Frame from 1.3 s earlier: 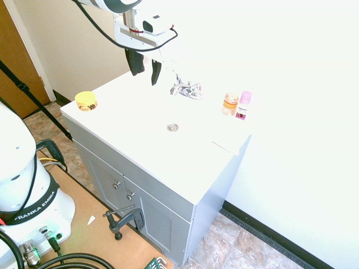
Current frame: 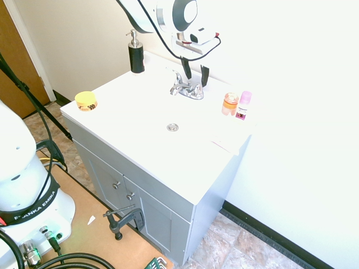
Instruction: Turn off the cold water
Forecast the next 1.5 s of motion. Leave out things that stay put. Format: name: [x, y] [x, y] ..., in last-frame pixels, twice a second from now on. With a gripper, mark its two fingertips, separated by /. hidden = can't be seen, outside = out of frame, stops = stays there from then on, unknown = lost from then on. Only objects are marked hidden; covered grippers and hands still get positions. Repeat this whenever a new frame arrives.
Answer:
gripper: [204, 80]/[191, 73] [206, 86]/[193, 80] [211, 95]/[198, 88] [220, 93]/[207, 87]

